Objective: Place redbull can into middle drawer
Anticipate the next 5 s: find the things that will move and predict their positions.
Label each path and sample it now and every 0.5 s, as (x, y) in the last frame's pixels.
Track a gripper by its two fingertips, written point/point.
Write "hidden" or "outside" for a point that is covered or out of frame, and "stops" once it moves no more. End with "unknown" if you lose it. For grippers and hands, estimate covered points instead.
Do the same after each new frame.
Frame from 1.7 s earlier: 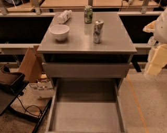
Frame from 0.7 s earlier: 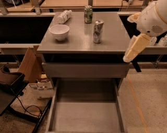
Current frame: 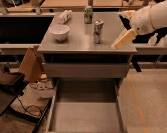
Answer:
silver Red Bull can: (98, 31) (98, 31) (98, 31) (98, 31) (98, 31) (98, 31) (97, 31) (96, 31) (96, 31) (89, 30) (85, 34)
robot gripper: (113, 47)/(122, 14) (108, 47)/(118, 18) (102, 47)/(115, 22) (97, 46)/(111, 26) (94, 43)/(106, 27) (90, 39)/(100, 25) (88, 35)/(96, 25) (88, 32)/(93, 26) (89, 31)/(93, 26) (82, 30)/(85, 25) (78, 36)/(81, 29)

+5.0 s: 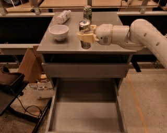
silver Red Bull can: (85, 34) (92, 58) (93, 70) (90, 77) (87, 83) (86, 88) (82, 91) (77, 94) (75, 97) (75, 99) (75, 100)
robot gripper: (78, 36)/(81, 29) (84, 59)/(88, 52) (85, 71)/(88, 65) (83, 77)/(86, 72) (81, 84)/(83, 79) (80, 89)/(82, 84) (77, 92)/(79, 87) (72, 95)/(74, 90) (71, 98)/(72, 93) (71, 100)/(72, 95) (70, 102)/(72, 96)

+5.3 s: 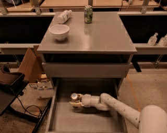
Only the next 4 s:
robot gripper: (69, 103)/(71, 96) (70, 108)/(72, 93) (71, 111)/(75, 89) (76, 111)/(79, 87) (85, 113)/(87, 87) (90, 113)/(93, 84) (91, 111)/(94, 81) (103, 111)/(102, 77) (114, 111)/(110, 74)

